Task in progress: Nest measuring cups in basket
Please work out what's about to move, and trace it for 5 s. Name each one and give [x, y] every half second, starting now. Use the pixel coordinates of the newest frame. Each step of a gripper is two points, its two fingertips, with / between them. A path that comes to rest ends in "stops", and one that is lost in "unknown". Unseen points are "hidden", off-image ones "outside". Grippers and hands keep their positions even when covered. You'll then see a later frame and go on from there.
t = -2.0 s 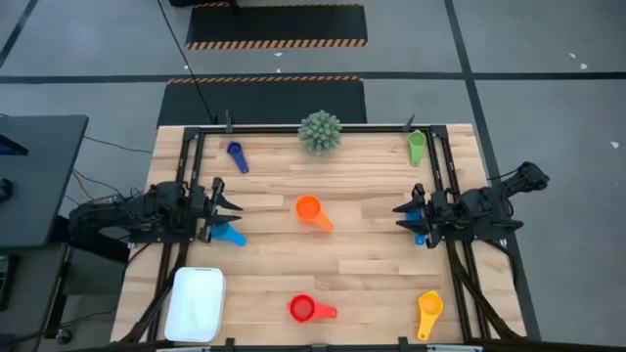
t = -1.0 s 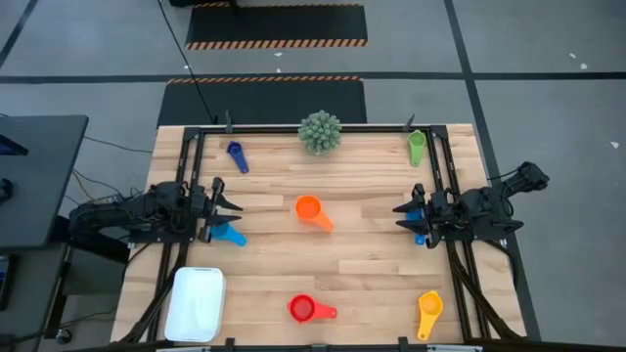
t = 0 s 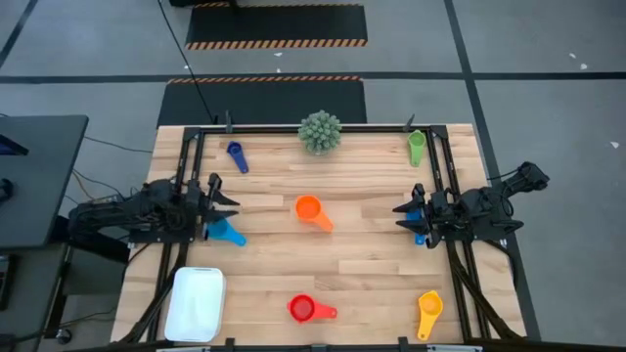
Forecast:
robot's left gripper: [240, 203]/[238, 211] [241, 191]/[241, 198] [270, 204]/[268, 211] [292, 207]/[291, 212] [291, 207]/[291, 209] [292, 207]/[292, 208] [286, 207]/[286, 208] [285, 206]/[286, 209] [292, 215]/[291, 224] [307, 221]/[306, 229] [309, 215]/[308, 222]
robot's right gripper: [395, 222]/[393, 210] [395, 222]/[393, 210] [395, 222]/[393, 210] [398, 218]/[394, 208] [397, 202]/[395, 194] [400, 203]/[398, 195] [403, 199]/[403, 199] [407, 207]/[407, 205] stops

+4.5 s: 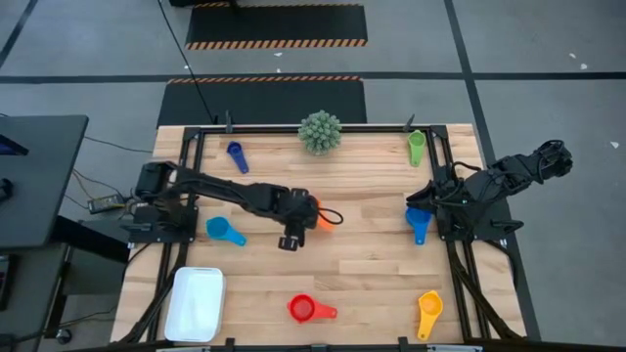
robot's left gripper: [307, 221]/[306, 229] [309, 215]/[308, 222] [307, 220]/[307, 222] [309, 228]/[309, 229] [311, 226]/[313, 232] [321, 222]/[321, 230] [323, 199]/[323, 208] [286, 183]/[288, 192] [265, 177]/[267, 187] stops
robot's right gripper: [405, 205]/[406, 201] [405, 205]/[405, 201] [404, 205]/[404, 200] [405, 205]/[404, 200] [405, 205]/[404, 200] [410, 208]/[410, 203] [431, 213]/[431, 208] [425, 217]/[428, 213] [420, 218]/[424, 215] [411, 222]/[415, 220] [407, 223]/[411, 220]

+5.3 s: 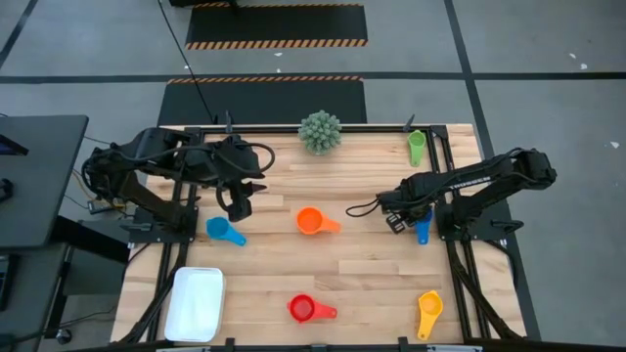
large blue measuring cup: [421, 222] [419, 220] [406, 211] [370, 201] [338, 201] [324, 211] [320, 215] stops
robot's left gripper: [264, 177]/[266, 187] [264, 177]/[266, 187] [255, 179]/[257, 188] [248, 183]/[250, 193] [245, 194]/[246, 204] [242, 194]/[244, 203] [242, 194]/[244, 203] [242, 194]/[244, 204] [248, 225]/[252, 233] [276, 243]/[279, 250] [298, 240]/[301, 247]
robot's right gripper: [411, 222]/[415, 220] [407, 223]/[407, 222] [390, 216]/[390, 215] [358, 205]/[358, 205] [331, 216]/[331, 216] [320, 225]/[319, 225] [319, 229]/[317, 225] [323, 215]/[319, 208] [333, 176]/[333, 176] [360, 158]/[360, 158] [365, 177]/[365, 177]

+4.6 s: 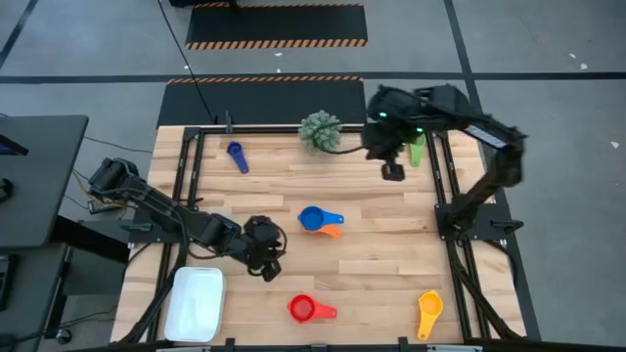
robot's left gripper: [283, 246]/[286, 253] [303, 243]/[306, 249] [317, 241]/[319, 247] [318, 236]/[321, 242] [320, 235]/[323, 240] [322, 232]/[325, 237] [306, 236]/[309, 242] [283, 245]/[284, 251] [277, 262]/[277, 270] [291, 286]/[290, 294] [302, 292]/[303, 300]
robot's right gripper: [367, 160]/[367, 160] [362, 182]/[362, 182] [344, 197]/[344, 197] [337, 210]/[337, 210] [336, 222]/[336, 222] [334, 226]/[334, 226] [348, 205]/[348, 205] [364, 206]/[364, 206] [364, 205]/[364, 205] [367, 217]/[367, 217] [367, 220]/[367, 220]

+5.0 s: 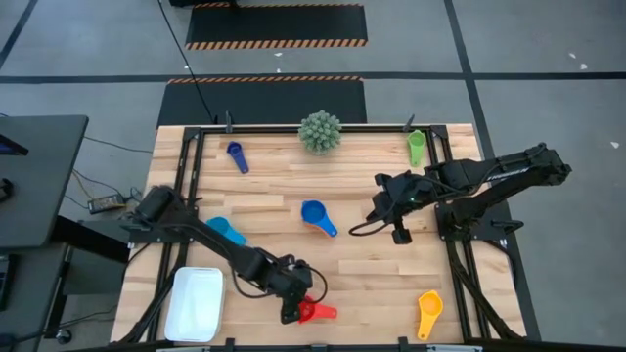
red measuring cup: [310, 309] [306, 307] [297, 284] [303, 231] [314, 205] [315, 213] stops
robot's left gripper: [302, 292]/[303, 300] [299, 292]/[299, 299] [292, 268]/[292, 268] [302, 215]/[302, 215] [315, 195]/[315, 196] [317, 202]/[317, 202] [318, 202]/[317, 206] [320, 195]/[320, 201] [305, 237]/[306, 243] [303, 246]/[303, 246] [322, 244]/[322, 244]
robot's right gripper: [367, 220]/[367, 220] [367, 221]/[367, 221] [369, 220]/[369, 220] [372, 189]/[372, 189] [374, 177]/[374, 177] [374, 174]/[374, 174] [374, 174]/[374, 174] [378, 172]/[378, 172] [374, 185]/[374, 185] [364, 194]/[364, 194] [354, 203]/[354, 203]

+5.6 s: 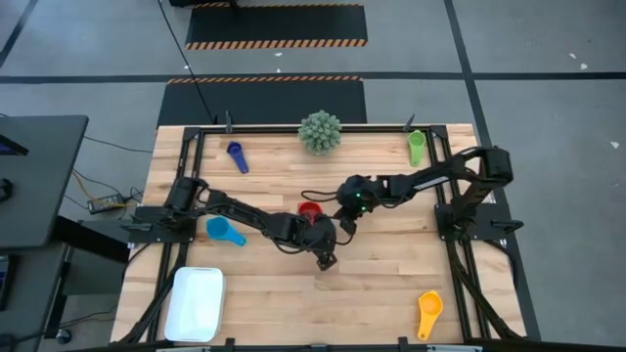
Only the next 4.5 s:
orange measuring cup: [316, 220] [316, 220] [316, 216] [321, 211] [324, 209] [324, 208] hidden hidden hidden hidden
red measuring cup: [314, 217] [314, 217] [314, 215] [317, 215] [319, 217] [320, 216] [321, 217] [322, 218] [324, 221] [327, 224]
robot's left gripper: [327, 243]/[327, 243] [324, 240]/[324, 240] [327, 232]/[327, 232] [327, 239]/[327, 239] [316, 237]/[316, 237] [318, 221]/[318, 221] [319, 222]/[319, 222] [323, 217]/[323, 217] [326, 221]/[326, 221] [329, 215]/[329, 215]
robot's right gripper: [333, 218]/[333, 218] [326, 224]/[326, 224] [324, 227]/[324, 227] [328, 223]/[328, 223] [334, 218]/[334, 218] [335, 200]/[335, 200] [333, 198]/[333, 198] [333, 206]/[333, 206] [331, 212]/[331, 212] [332, 218]/[332, 218]

